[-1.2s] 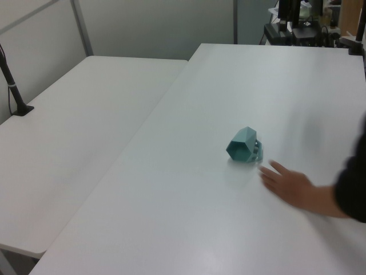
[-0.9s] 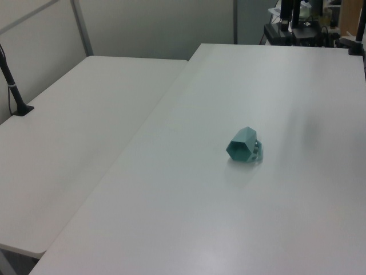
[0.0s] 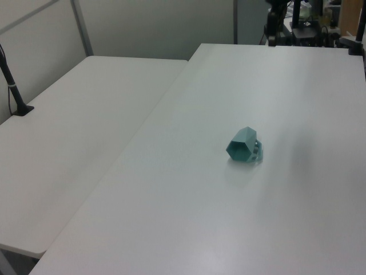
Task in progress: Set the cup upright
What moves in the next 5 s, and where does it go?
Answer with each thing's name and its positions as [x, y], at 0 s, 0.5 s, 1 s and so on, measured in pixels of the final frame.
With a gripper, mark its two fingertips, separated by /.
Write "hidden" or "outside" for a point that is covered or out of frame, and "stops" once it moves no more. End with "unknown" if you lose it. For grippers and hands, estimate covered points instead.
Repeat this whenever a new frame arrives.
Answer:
teal hexagonal cup: [244, 146] [244, 146] [244, 146] [244, 146] hidden hidden hidden hidden [237, 121] [239, 96] [256, 89]
gripper: [279, 31]/[272, 44] [257, 65]/[247, 89] [245, 93]/[238, 122] [240, 116]/[236, 145] [239, 126]/[236, 154] [237, 130]/[236, 153] [239, 134]/[238, 141] [240, 133]/[240, 136] [239, 110]/[239, 113] [243, 85]/[242, 86] [263, 82]/[262, 83]

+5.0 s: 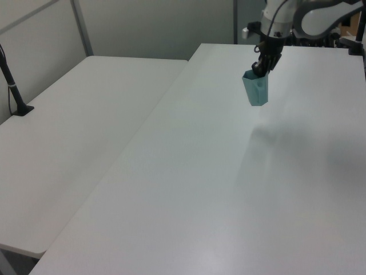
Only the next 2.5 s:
teal hexagonal cup: [256, 88] [265, 100] [264, 110] stops
gripper: [262, 81]/[260, 82] [271, 94]/[269, 95] [270, 105]/[268, 106] [275, 97]/[264, 103] [276, 41]/[263, 49] [285, 31]/[281, 41]

